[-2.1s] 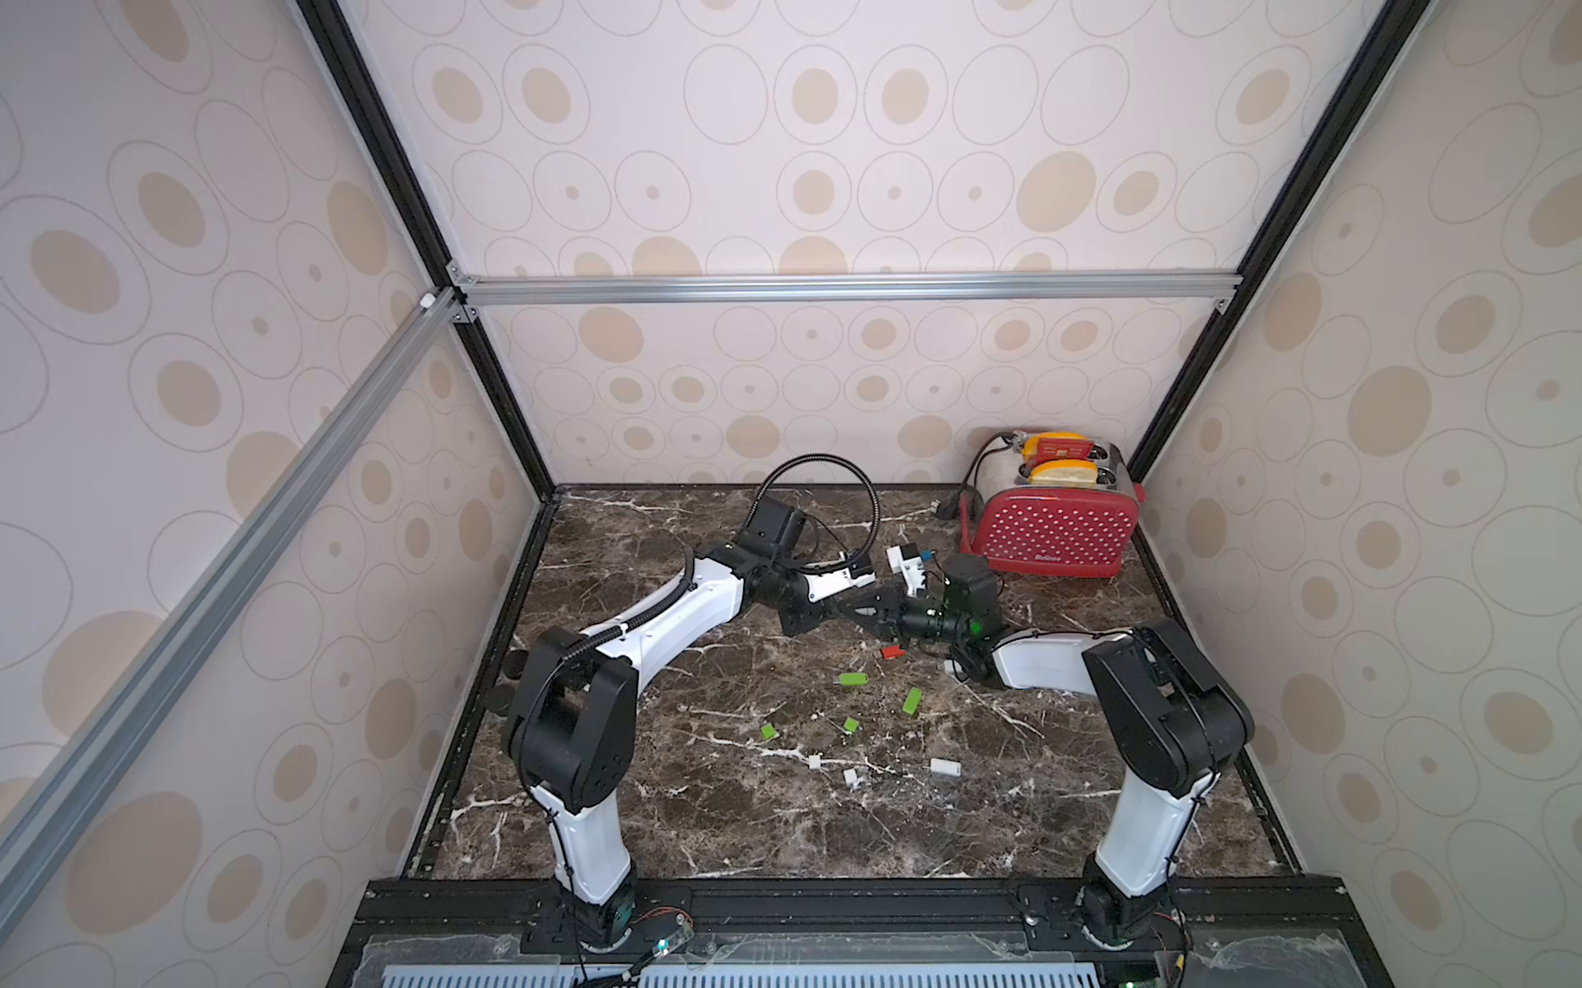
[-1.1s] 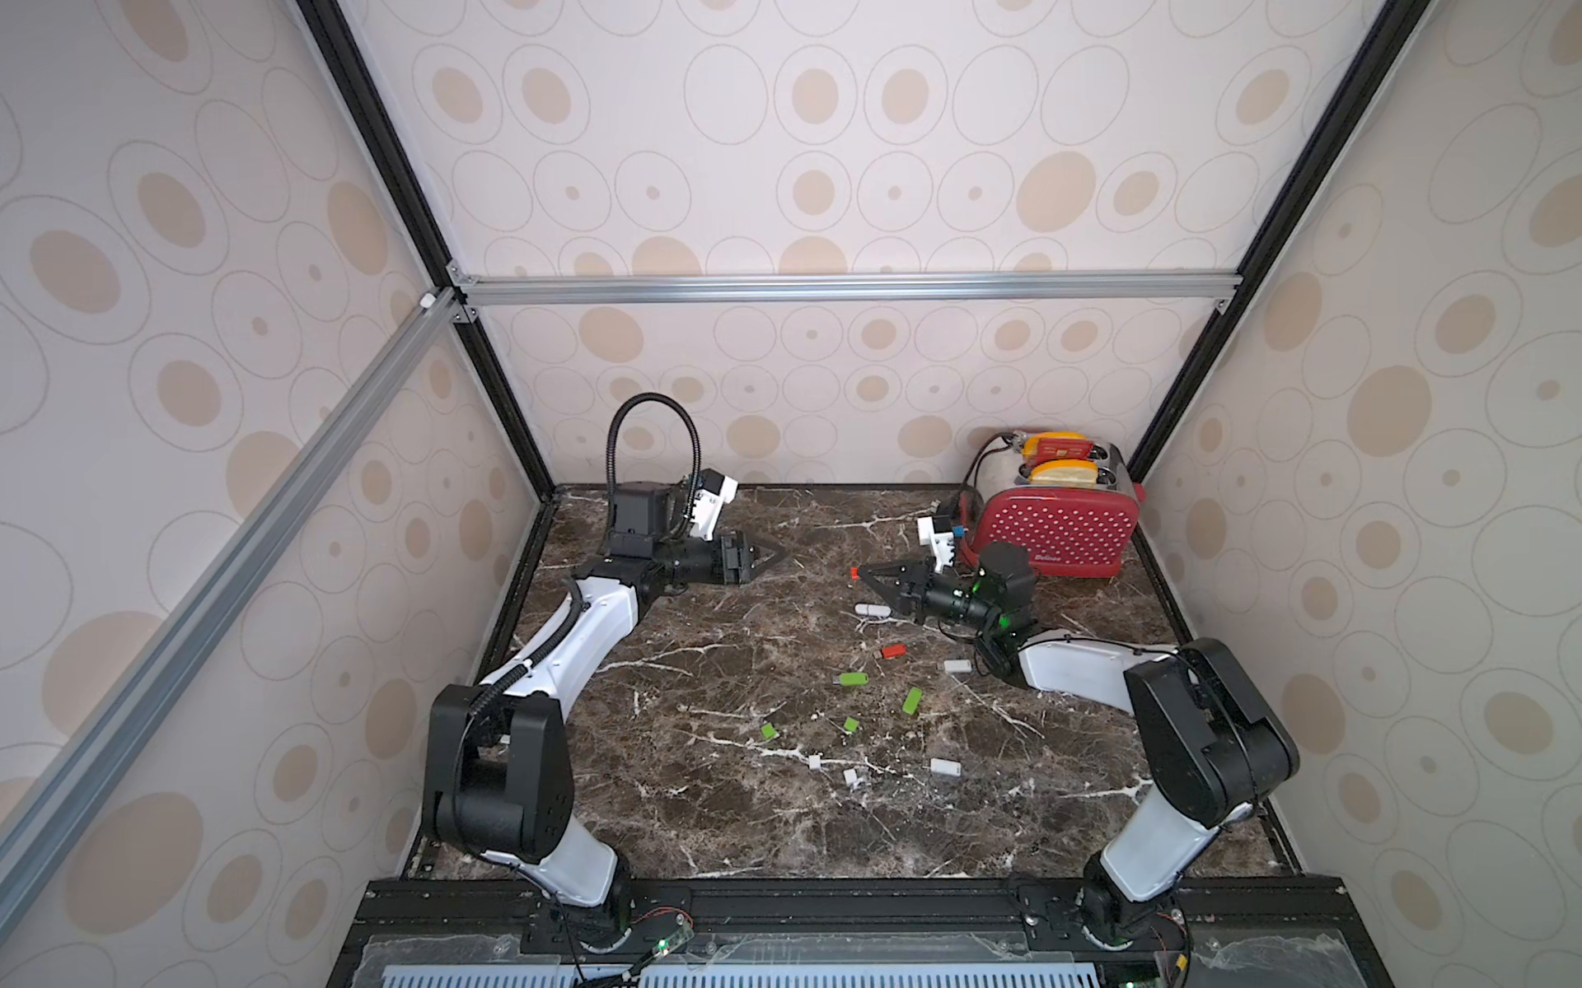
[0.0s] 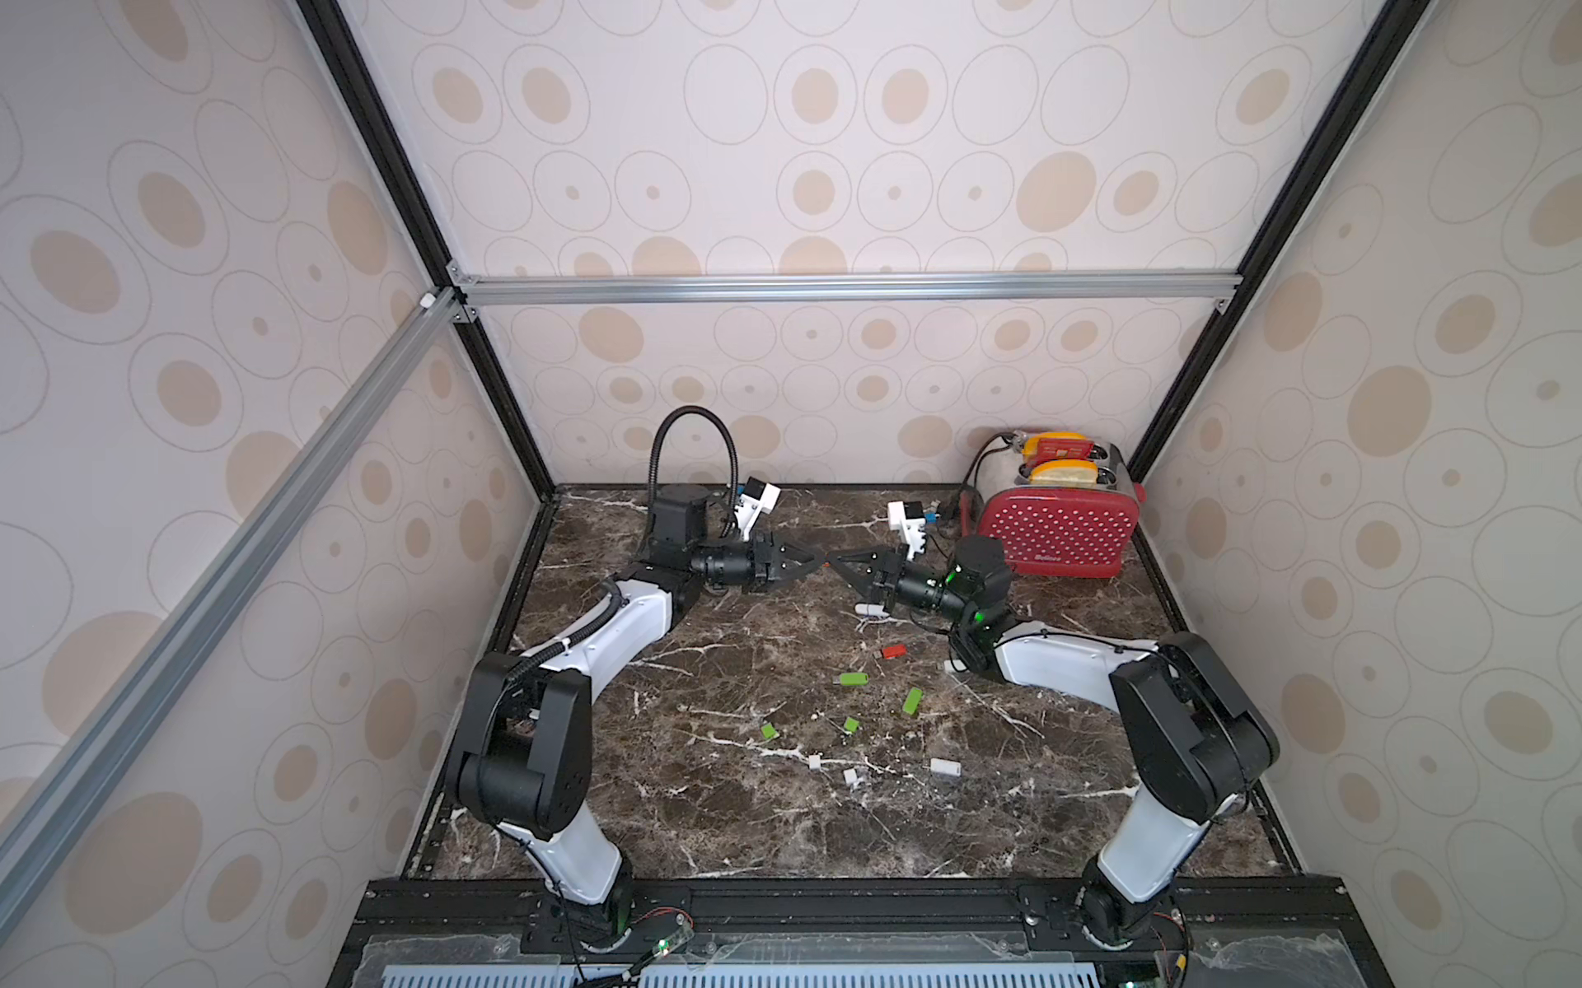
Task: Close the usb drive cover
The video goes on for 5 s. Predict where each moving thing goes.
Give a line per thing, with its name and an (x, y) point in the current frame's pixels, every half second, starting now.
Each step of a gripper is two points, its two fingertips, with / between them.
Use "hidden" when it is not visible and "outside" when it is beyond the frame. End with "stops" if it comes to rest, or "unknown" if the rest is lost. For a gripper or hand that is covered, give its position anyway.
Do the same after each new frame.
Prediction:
red USB cap: hidden hidden hidden hidden hidden hidden (823, 558) (815, 563) (800, 586) (793, 606) (792, 615)
robot's left gripper: (817, 567)/(821, 561) (819, 561)/(822, 557) (817, 561)/(822, 556) (819, 562)/(823, 557) (818, 564)/(823, 559) (819, 561)/(821, 558) (819, 559)/(820, 557) (814, 565)/(815, 564) (787, 589)/(788, 588) (782, 606)/(783, 605) (782, 618)/(783, 617)
robot's right gripper: (829, 560)/(829, 562) (824, 560)/(824, 562) (823, 560)/(823, 561) (825, 561)/(825, 562) (829, 561)/(828, 562) (828, 559)/(828, 561) (828, 558)/(827, 560) (841, 551)/(840, 566) (867, 563)/(896, 556) (891, 663)/(910, 631) (900, 672)/(914, 642)

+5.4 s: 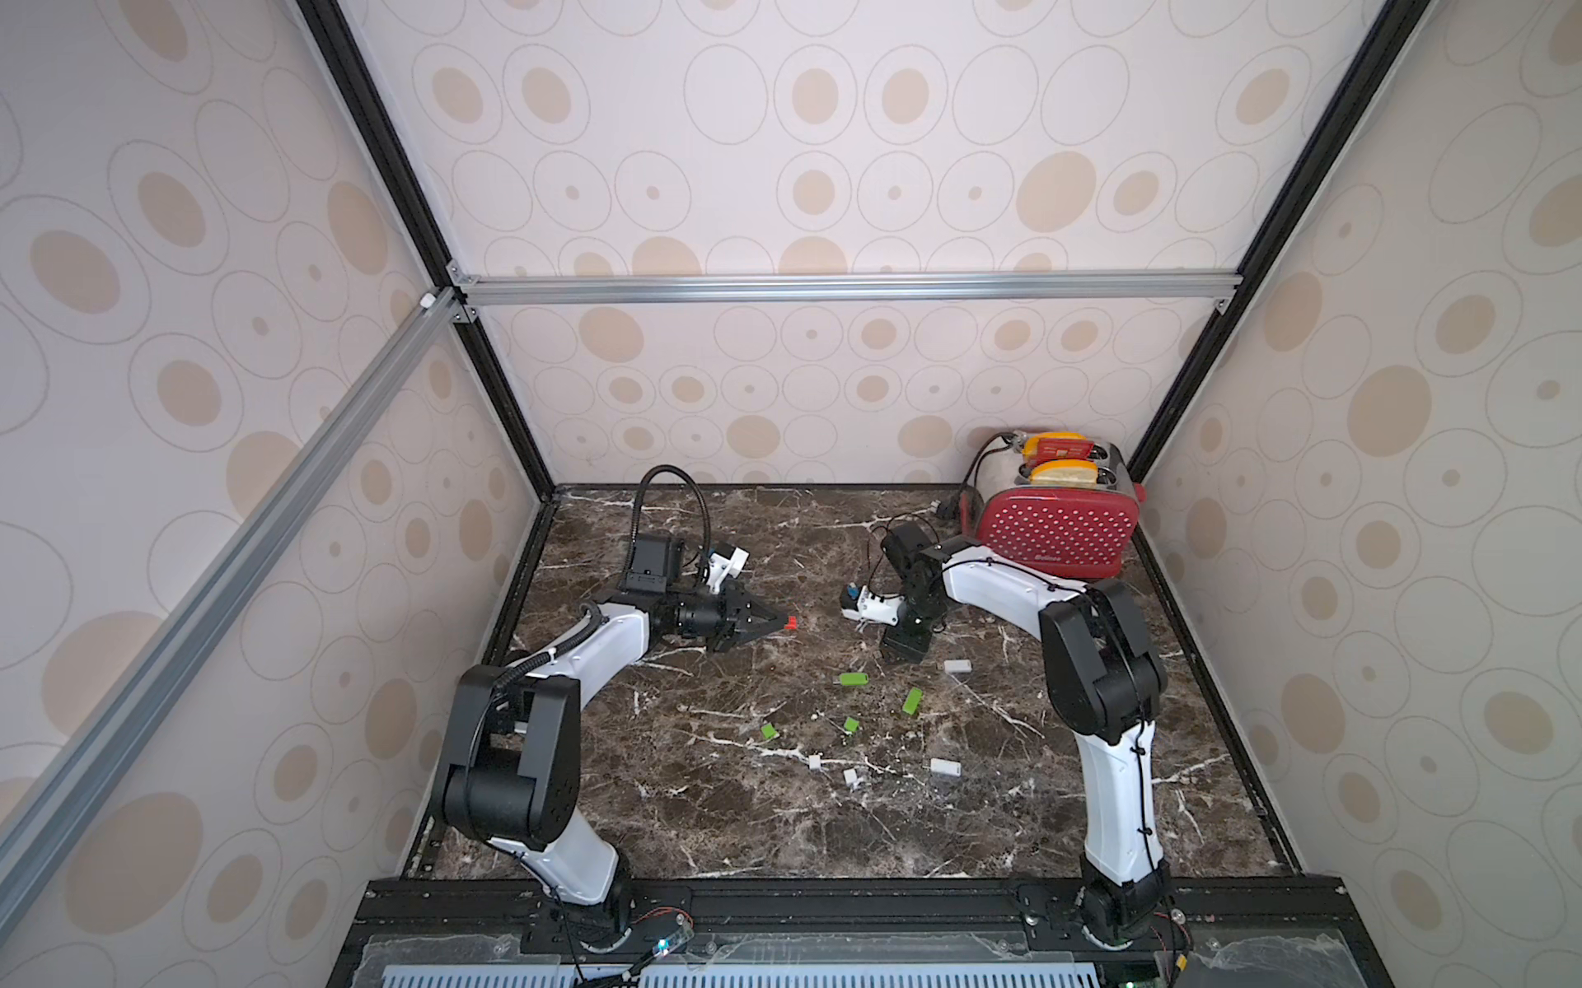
red USB cap: (791, 622) (791, 622) (793, 627) (805, 639) (816, 648) (819, 653) (822, 656) stops
robot's left gripper: (783, 621)/(783, 620) (783, 622)/(783, 621) (783, 625)/(784, 624) (794, 638)/(794, 637) (811, 648)/(812, 647) (814, 651)/(814, 650) (815, 654)/(815, 653) stops
robot's right gripper: (888, 662)/(900, 639) (892, 664)/(896, 655) (895, 666)/(898, 659) (881, 649)/(884, 642) (853, 669)/(855, 661) stops

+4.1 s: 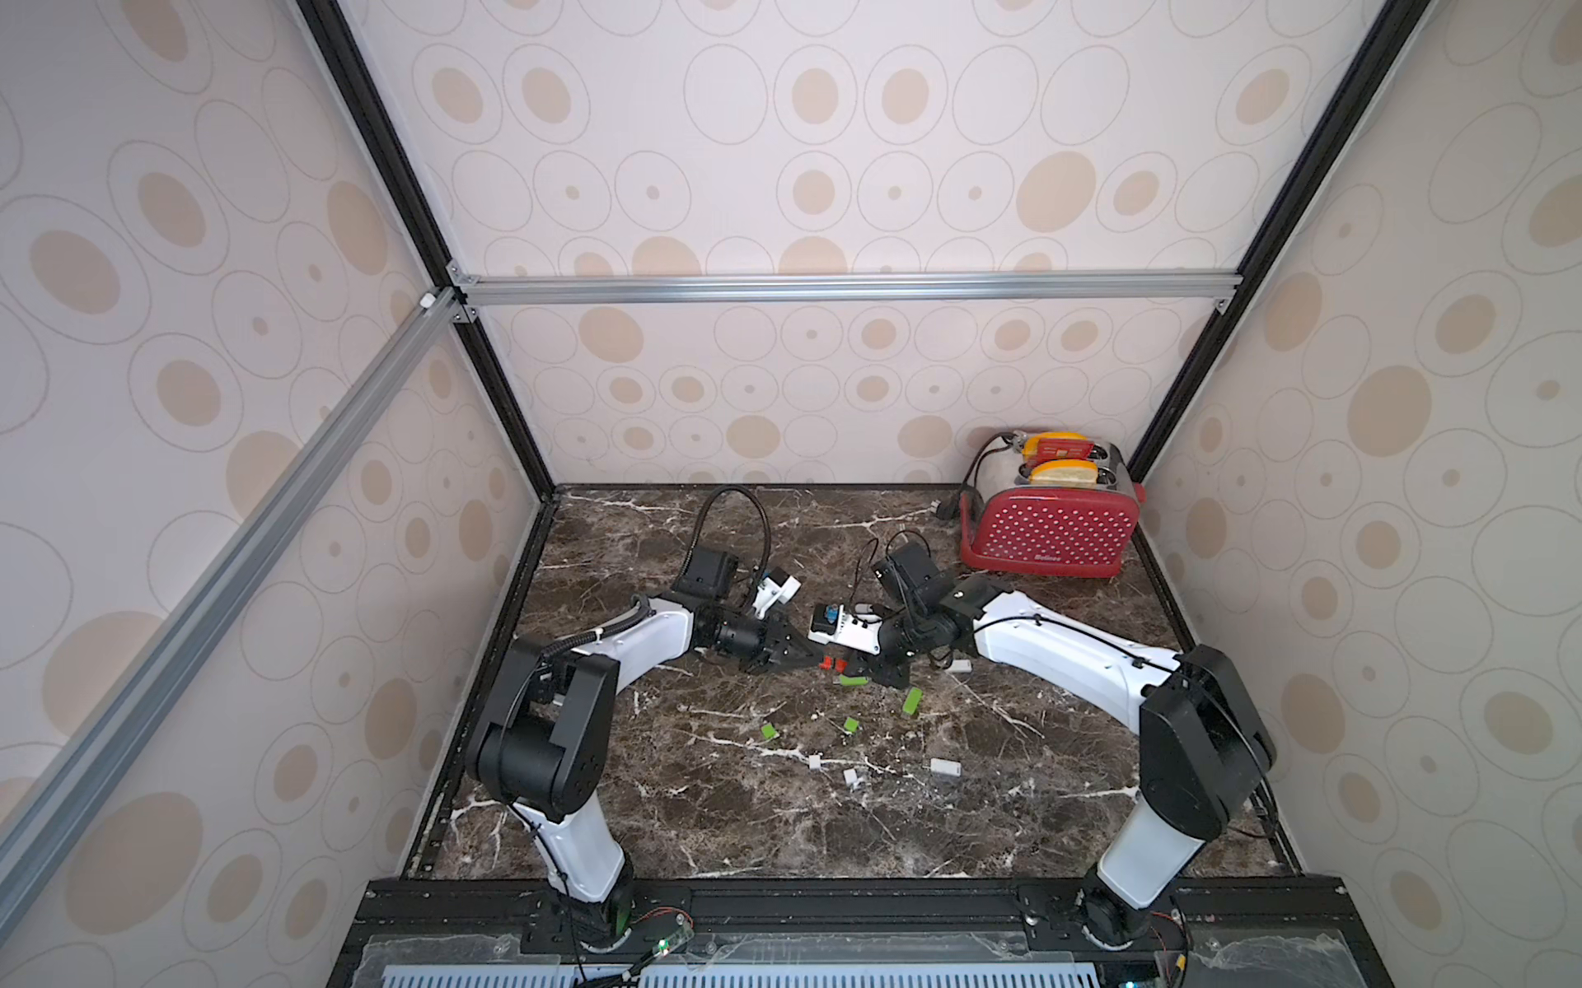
red USB cap: (826, 662) (828, 661) (831, 659) (836, 653) (852, 626) (868, 622) (862, 628) stops
red USB drive: (840, 664) (840, 663) (840, 661) (845, 655) (862, 627) (878, 622) (873, 628) stops
robot's left gripper: (820, 659)/(821, 658) (824, 658)/(825, 657) (827, 653)/(827, 652) (832, 660)/(836, 656) (784, 640)/(802, 627) (739, 627)/(772, 624) (730, 631)/(766, 634) (727, 632)/(765, 636) (730, 660)/(767, 683) (746, 714)/(769, 748) (759, 723)/(776, 754)
robot's right gripper: (847, 671)/(848, 664) (843, 670)/(846, 662) (841, 666)/(844, 659) (843, 672)/(845, 665) (878, 631)/(880, 625) (886, 636)/(888, 630) (876, 637)/(878, 631) (872, 644)/(877, 630) (877, 644)/(891, 613) (894, 636)/(921, 601) (916, 637)/(953, 604)

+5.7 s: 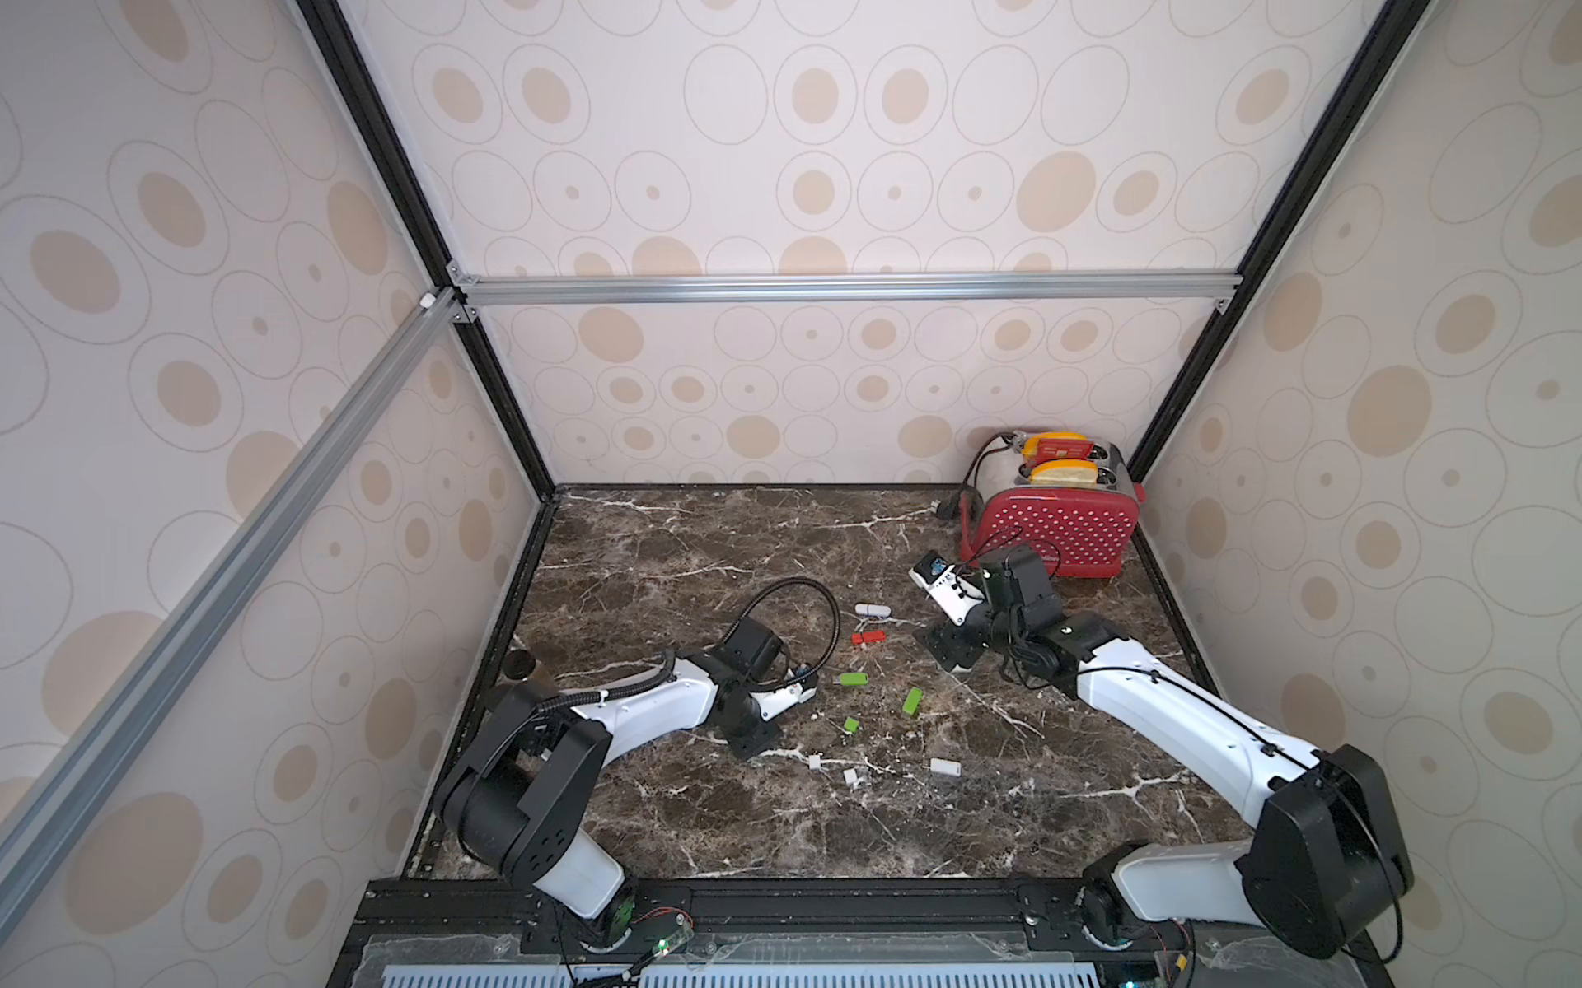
robot's left gripper: (760, 726)/(772, 744) (765, 725)/(772, 737) (766, 726)/(772, 735) (771, 719)/(775, 726) (797, 666)/(801, 674) (814, 632)/(818, 640) stops
robot's right gripper: (916, 632)/(954, 601) (917, 631)/(954, 601) (915, 632)/(952, 603) (909, 628)/(940, 622) (872, 619)/(889, 631) (839, 619)/(847, 631) (826, 616)/(831, 625) stops

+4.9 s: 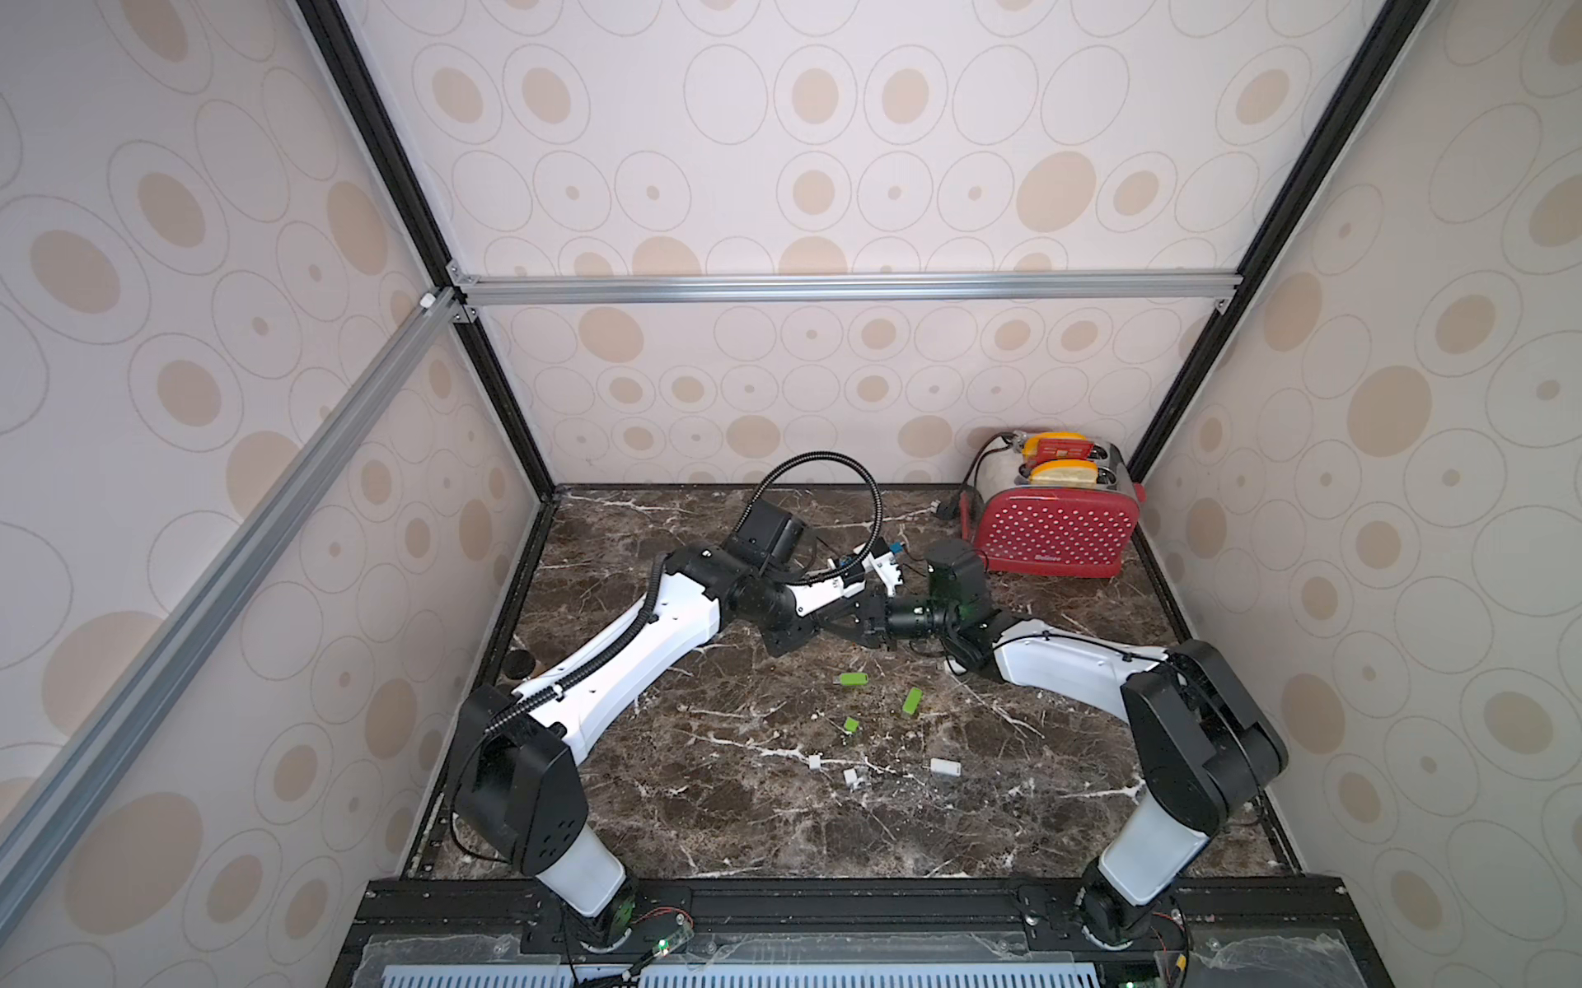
green USB cap: hidden hidden (833, 580) (821, 571) hidden hidden hidden (811, 561) (813, 571) (808, 608) (806, 640)
robot's left gripper: (814, 624)/(818, 632) (805, 616)/(817, 638) (784, 593)/(797, 589) (802, 571)/(808, 564) (810, 576)/(816, 569) (810, 574)/(814, 569) (808, 571)/(811, 567) (807, 568)/(808, 567) (806, 575)/(807, 574) (800, 612)/(801, 611) (797, 642)/(798, 641)
robot's right gripper: (817, 623)/(819, 626) (824, 617)/(825, 619) (842, 574)/(842, 576) (822, 574)/(822, 576) (815, 567)/(815, 569) (814, 567)/(814, 569) (814, 566)/(814, 568) (815, 564)/(815, 566) (819, 560)/(819, 573) (864, 571)/(879, 579) (882, 626)/(905, 611)

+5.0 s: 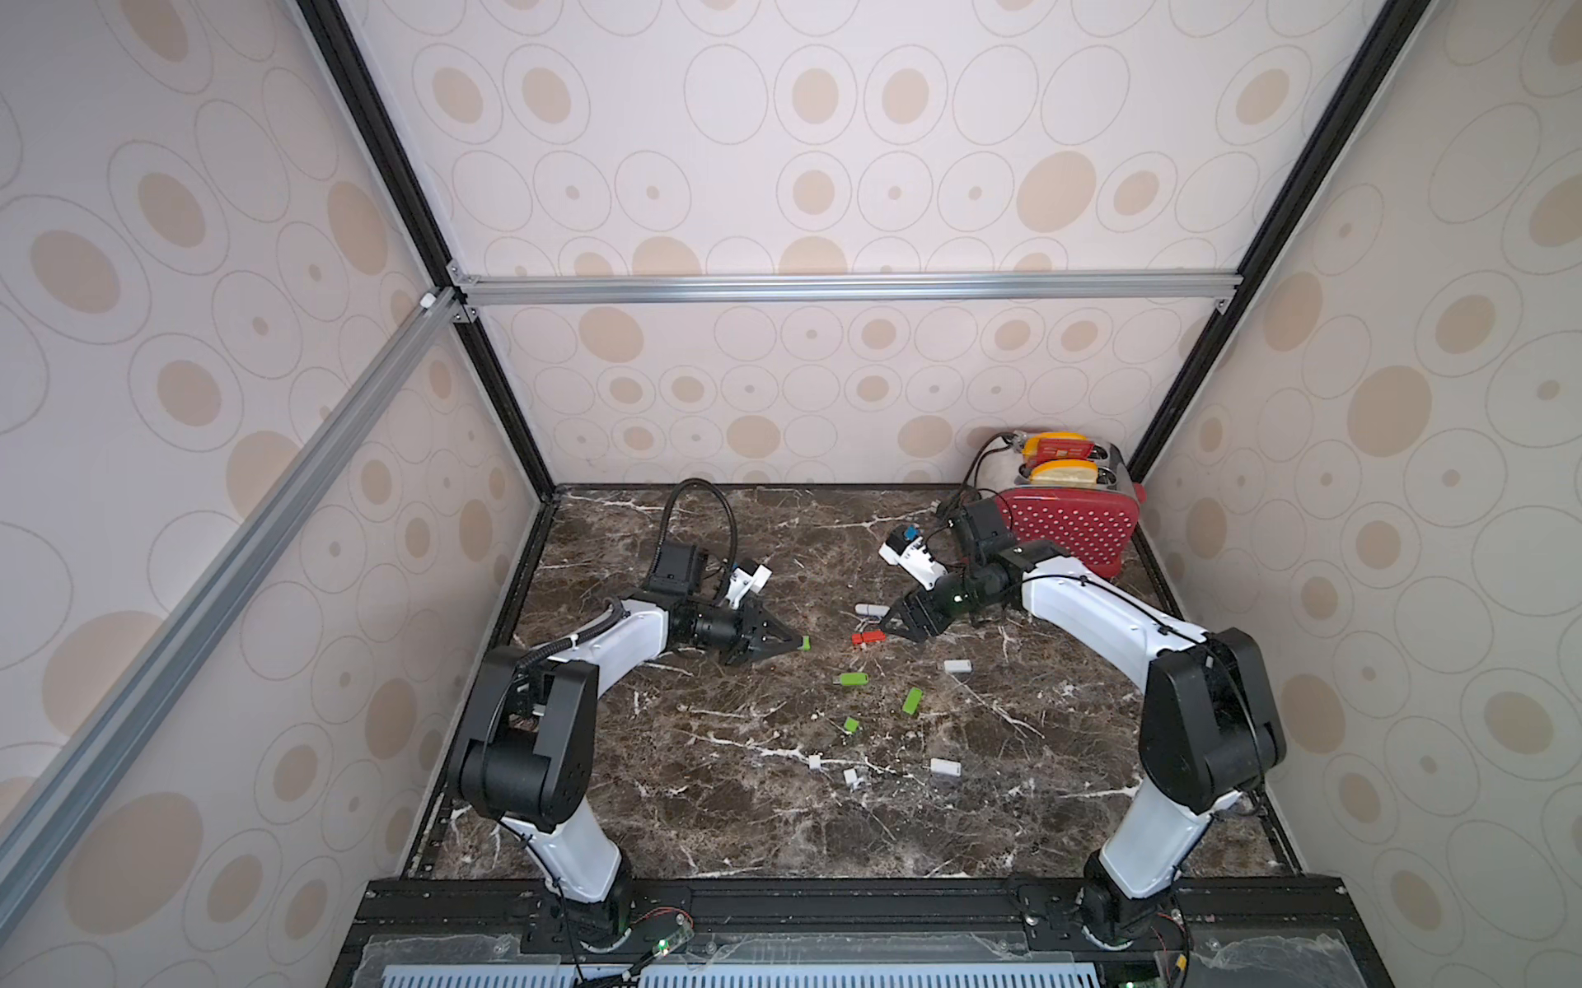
robot's right gripper: (882, 626)/(905, 611) (857, 669)/(871, 644) (854, 687)/(862, 663) (858, 689)/(861, 677) (860, 686)/(862, 678) (865, 667)/(867, 658) (845, 658)/(847, 649) (844, 666)/(845, 657) stops

